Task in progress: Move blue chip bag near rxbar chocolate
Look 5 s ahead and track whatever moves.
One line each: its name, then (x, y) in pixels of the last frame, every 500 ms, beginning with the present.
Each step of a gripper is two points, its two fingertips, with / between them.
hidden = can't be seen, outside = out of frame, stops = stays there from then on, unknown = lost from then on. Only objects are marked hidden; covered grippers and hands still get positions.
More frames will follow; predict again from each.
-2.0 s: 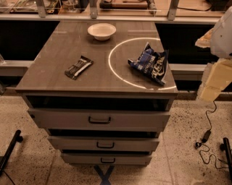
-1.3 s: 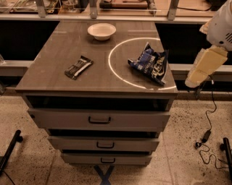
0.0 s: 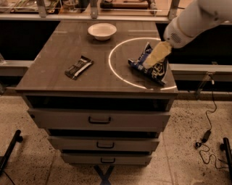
blue chip bag: (151, 65) (151, 65) (151, 64) (151, 64) (151, 65) (155, 62) (156, 59) (151, 58) (136, 61) (125, 63) (125, 63)
robot gripper with yellow fingers: (145, 66)/(152, 50) (147, 63)/(151, 53) (150, 59)/(151, 56) (152, 58)/(152, 56) (151, 58)/(152, 56) (154, 52)/(154, 49) (154, 47)/(154, 44) (149, 43)/(148, 40) (133, 38)/(132, 35) (117, 34)/(116, 31) (107, 33)/(105, 30)

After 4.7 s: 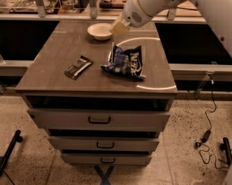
blue chip bag: (125, 63) (125, 63) (125, 63) (127, 65) (128, 70) (128, 73) (128, 73) (128, 73) (128, 70) (127, 67) (126, 63)
robot gripper with yellow fingers: (112, 33)/(111, 31) (111, 33)/(110, 30) (124, 39)/(123, 36) (134, 51)/(132, 44) (134, 59)/(134, 44) (133, 59)/(138, 38) (135, 53)/(148, 26) (134, 59)/(146, 35) (133, 63)/(142, 44) (131, 65)/(136, 53) (129, 68)/(130, 62)

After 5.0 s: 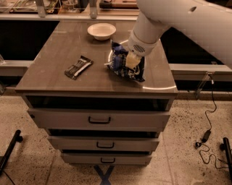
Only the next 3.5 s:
blue chip bag: (126, 63) (117, 48) (105, 42) (95, 44) (90, 53) stops
robot gripper with yellow fingers: (129, 68)/(130, 62) (121, 53)/(122, 48) (109, 47)/(110, 42) (99, 49)/(100, 44) (93, 57)/(94, 52) (92, 66)/(97, 45) (95, 64)/(104, 34) (107, 51)/(118, 20)

